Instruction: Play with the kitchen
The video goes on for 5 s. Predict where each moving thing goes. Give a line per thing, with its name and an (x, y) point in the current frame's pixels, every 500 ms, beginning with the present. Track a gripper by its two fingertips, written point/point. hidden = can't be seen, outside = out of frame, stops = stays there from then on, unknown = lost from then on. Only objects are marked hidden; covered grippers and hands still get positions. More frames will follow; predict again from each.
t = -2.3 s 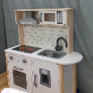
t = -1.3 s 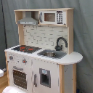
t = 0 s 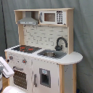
gripper: (9, 61)/(14, 67) (11, 61)/(16, 68) (11, 60)/(16, 67) (12, 59)/(17, 66) (14, 58)/(19, 66) (15, 58)/(20, 66) (16, 57)/(21, 65) (19, 59)/(23, 66) (24, 58)/(27, 66) (24, 58)/(27, 66) (25, 61)/(25, 61)

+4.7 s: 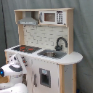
gripper: (24, 58)/(27, 65) (25, 61)/(25, 61) (25, 61)/(25, 61) (25, 61)/(25, 61) (25, 61)/(25, 61) (25, 61)/(25, 61) (25, 61)/(25, 61) (25, 61)/(25, 61) (25, 61)/(25, 61) (23, 61)/(27, 61) (22, 60)/(28, 61)

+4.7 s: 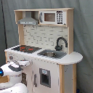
gripper: (22, 61)/(28, 61) (22, 60)/(28, 62) (19, 61)/(25, 63) (17, 61)/(23, 64) (16, 61)/(21, 64) (13, 62)/(19, 65) (11, 63)/(17, 66) (12, 62)/(17, 67) (11, 62)/(16, 68) (12, 63)/(16, 69) (13, 64)/(17, 71)

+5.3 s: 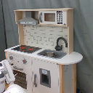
white oven door with window: (20, 79) (20, 79) (20, 79) (20, 79) (20, 79) (20, 79) (20, 79) (20, 79) (19, 79) (16, 80) (14, 81)
gripper: (13, 64)/(17, 72) (13, 65)/(16, 73) (14, 65)/(16, 73) (15, 65)/(17, 73) (17, 65)/(18, 73) (18, 65)/(18, 73) (21, 66)/(21, 74) (21, 68)/(21, 71) (19, 70)/(19, 70) (16, 71)/(16, 71) (13, 71)/(13, 71)

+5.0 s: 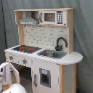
white oven door with window: (14, 81) (13, 81) (11, 81) (12, 81) (12, 81) stops
gripper: (13, 71)/(13, 71) (11, 72)/(11, 72) (10, 72)/(10, 72) (8, 75)/(8, 75) (6, 76)/(6, 76) (2, 73)/(2, 73) (1, 68)/(2, 75) (0, 64)/(2, 72) outside/(2, 66) (1, 55)/(3, 63) (1, 52)/(4, 61)

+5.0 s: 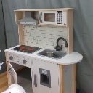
gripper: (1, 52)/(4, 61) (2, 49)/(5, 58) (4, 45)/(6, 54) (5, 42)/(7, 50) (6, 40)/(8, 48) (7, 40)/(9, 49) (10, 42)/(11, 49) (11, 43)/(12, 50) (13, 45)/(13, 51) (15, 47)/(15, 53) (17, 50)/(17, 54)

